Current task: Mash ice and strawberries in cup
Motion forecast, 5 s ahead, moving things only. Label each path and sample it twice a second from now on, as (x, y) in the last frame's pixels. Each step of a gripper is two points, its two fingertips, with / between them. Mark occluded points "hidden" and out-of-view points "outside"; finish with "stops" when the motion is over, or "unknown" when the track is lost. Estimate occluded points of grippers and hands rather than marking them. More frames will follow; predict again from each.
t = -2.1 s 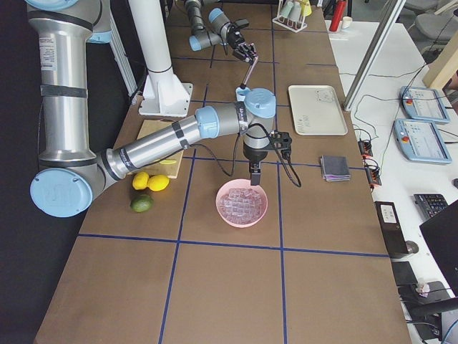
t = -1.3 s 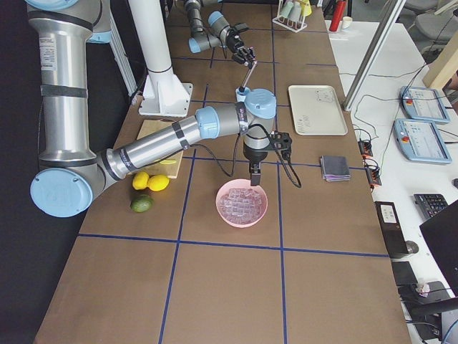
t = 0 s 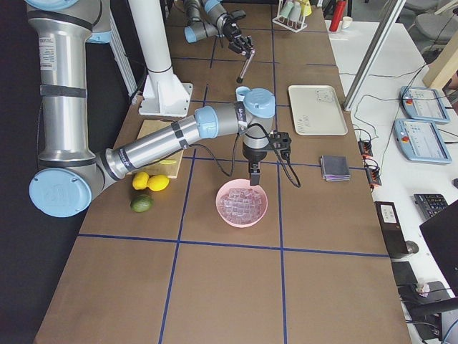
metal muddler with black tip: (246, 66) (246, 57) (247, 48) (244, 38) (241, 31) (246, 28) (250, 26) (249, 27) stops
robot's left gripper: (254, 57)/(250, 59) (257, 48)/(253, 50) (262, 46)/(260, 48) (254, 37)/(253, 39) (251, 32)/(251, 34) (257, 28)/(257, 31) (259, 29)/(259, 31) (259, 30)/(259, 33) stops

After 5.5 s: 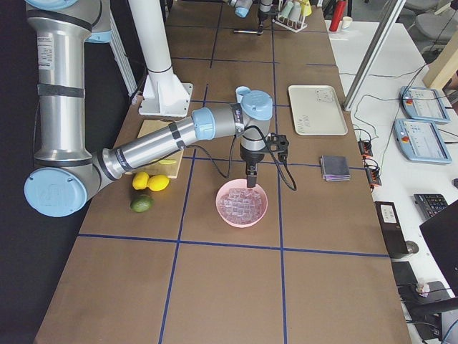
robot's left gripper: (258, 30)/(258, 37) (259, 24)/(258, 31) (257, 2)/(255, 8) outside outside outside outside outside outside outside outside
robot's right gripper: (250, 165)/(250, 186) (247, 169)/(248, 191) (246, 186)/(248, 209) (241, 211)/(244, 235) (239, 217)/(239, 243) (237, 216)/(238, 243) (235, 217)/(235, 243) (235, 215)/(236, 241) (234, 215)/(235, 241) (234, 212)/(235, 238) (233, 211)/(235, 236)

